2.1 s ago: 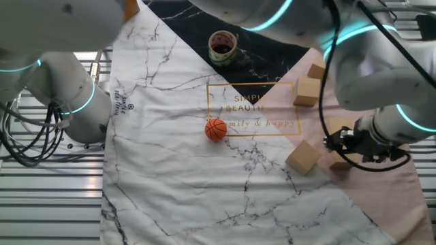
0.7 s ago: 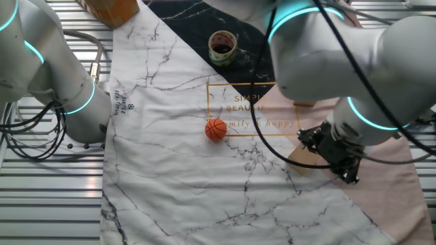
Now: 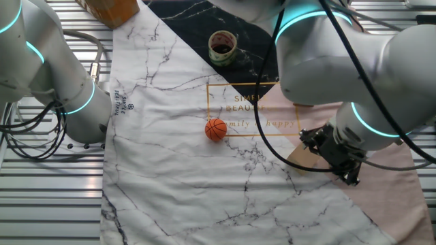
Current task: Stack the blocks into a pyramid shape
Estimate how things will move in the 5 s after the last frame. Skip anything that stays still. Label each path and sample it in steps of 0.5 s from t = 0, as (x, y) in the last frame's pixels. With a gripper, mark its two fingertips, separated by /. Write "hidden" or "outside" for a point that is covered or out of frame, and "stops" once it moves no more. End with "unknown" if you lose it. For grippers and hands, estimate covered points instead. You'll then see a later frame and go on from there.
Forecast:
gripper: (306, 148)/(337, 178) (306, 149)/(338, 178) (307, 152)/(334, 175) (310, 152)/(333, 177) (309, 151)/(331, 177) (309, 151)/(332, 176) (303, 147)/(325, 172) (299, 146)/(321, 170) (297, 140)/(325, 170) stops

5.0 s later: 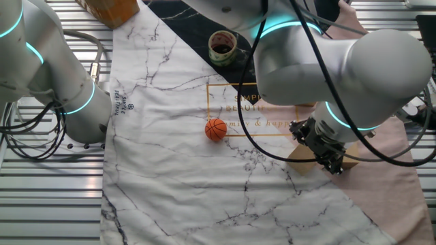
gripper: (296, 139)/(323, 168) (297, 144)/(319, 167) (297, 144)/(319, 167) (297, 144)/(318, 166) (296, 144)/(318, 166) (296, 146)/(318, 168) (296, 146)/(317, 168) (295, 148)/(316, 169) (295, 147)/(316, 169) (296, 149)/(314, 168) (298, 150)/(313, 166)

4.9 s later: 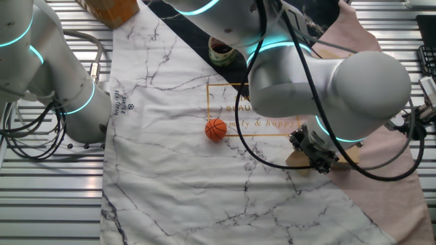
wooden cube block: (303, 159) (302, 159) (304, 152) (306, 146) (312, 139) (322, 131) (337, 118) (349, 101) (356, 87) (358, 83) (358, 82)
gripper: (297, 150)/(312, 167) (297, 150)/(312, 166) (297, 145)/(312, 162) (300, 136)/(315, 153) (308, 130)/(325, 147) (319, 119)/(337, 136) (330, 108)/(350, 122) (339, 91)/(361, 102) (344, 78)/(367, 86) stops

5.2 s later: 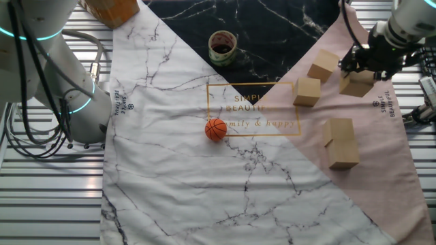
gripper: (344, 77)/(366, 82) (344, 77)/(367, 82) (344, 78)/(366, 82) (344, 78)/(366, 82) (344, 77)/(366, 82) (344, 77)/(366, 82) (343, 78)/(366, 82) (345, 77)/(368, 82) (344, 78)/(367, 82) (345, 76)/(368, 79) (350, 70)/(372, 73)

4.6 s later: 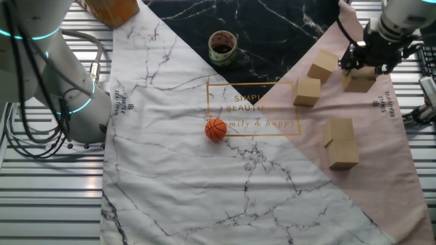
wooden cube block: (360, 78) (361, 75) (362, 75) (360, 78) (360, 79) (358, 80) (358, 80) (357, 79) (354, 81) (350, 85) (345, 92)
gripper: (346, 74)/(368, 77) (349, 70)/(372, 73) (348, 72)/(371, 74) (344, 77)/(367, 79) (346, 77)/(369, 79) (346, 76)/(368, 80) (344, 75)/(367, 80) (345, 77)/(368, 80) (339, 80)/(361, 82) (335, 86)/(358, 88) (331, 91)/(353, 92)

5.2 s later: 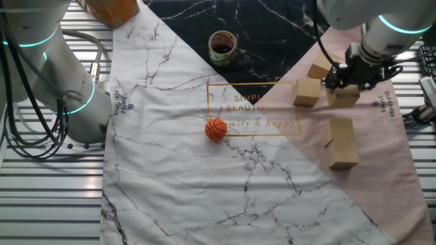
wooden cube block: (343, 95) (340, 97) (338, 100) (336, 102) (335, 104) (335, 105) stops
gripper: (330, 92)/(352, 93) (326, 96)/(348, 97) (324, 98)/(346, 99) (323, 100)/(345, 100) (322, 101)/(344, 101) (322, 103)/(344, 103) (323, 104)/(344, 104) (322, 106)/(344, 106) stops

